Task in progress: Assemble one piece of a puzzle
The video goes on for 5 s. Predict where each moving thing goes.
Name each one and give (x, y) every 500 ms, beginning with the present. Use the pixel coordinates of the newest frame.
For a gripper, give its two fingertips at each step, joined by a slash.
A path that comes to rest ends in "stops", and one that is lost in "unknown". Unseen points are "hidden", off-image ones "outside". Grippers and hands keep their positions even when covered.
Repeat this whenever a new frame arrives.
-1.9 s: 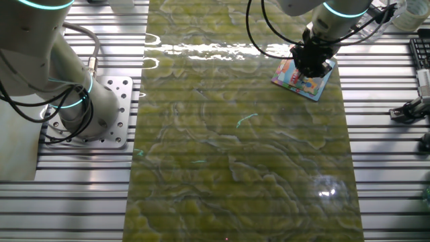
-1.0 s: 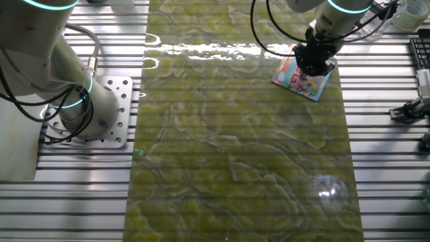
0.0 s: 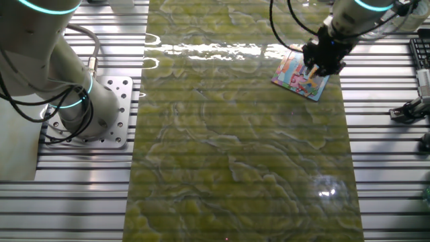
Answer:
gripper: (309, 76)/(310, 77) (302, 84)/(313, 91) (294, 81)/(316, 96) (292, 80)/(314, 95) (293, 81)/(314, 97) (293, 81)/(314, 97) (295, 80)/(315, 96) stops

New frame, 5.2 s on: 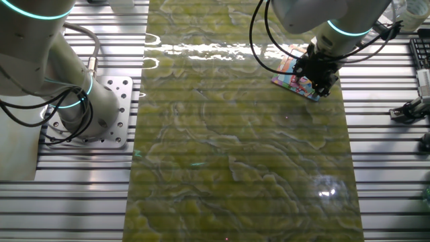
gripper: (298, 81)/(312, 94) (298, 81)/(312, 94) (298, 79)/(311, 92) (299, 80)/(310, 90) (300, 78)/(309, 89) (302, 76)/(308, 89) (304, 75)/(306, 89) (307, 75)/(306, 89) stops

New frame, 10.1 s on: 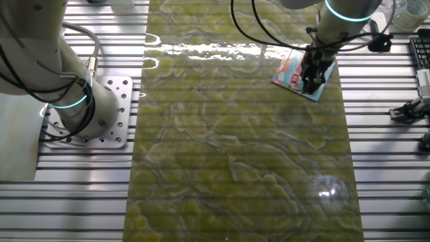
gripper: (303, 75)/(305, 94) (302, 85)/(303, 89) (297, 95)/(297, 95) (297, 93)/(297, 93) (295, 91)/(295, 91) (294, 89)/(294, 89) (303, 81)/(303, 81) (310, 81)/(310, 81) stops

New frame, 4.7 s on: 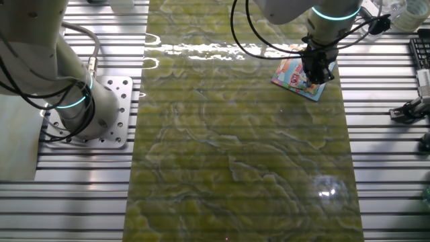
gripper: (310, 83)/(310, 83) (309, 84)/(309, 84) (309, 84)/(309, 84) (309, 85)/(309, 85) (308, 86)/(308, 86) (307, 86)/(307, 86) (307, 86)/(307, 86) (308, 86)/(308, 86) (299, 89)/(299, 89) (294, 88)/(294, 88) (293, 89)/(293, 89)

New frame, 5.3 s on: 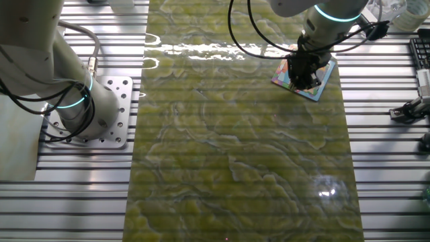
gripper: (293, 89)/(293, 89) (292, 89)/(292, 89) (291, 89)/(291, 89) (291, 87)/(291, 87) (291, 86)/(291, 86) (291, 85)/(291, 85) (290, 85)/(290, 85) (290, 84)/(290, 84) (292, 83)/(292, 83) (300, 86)/(300, 86) (303, 87)/(303, 87)

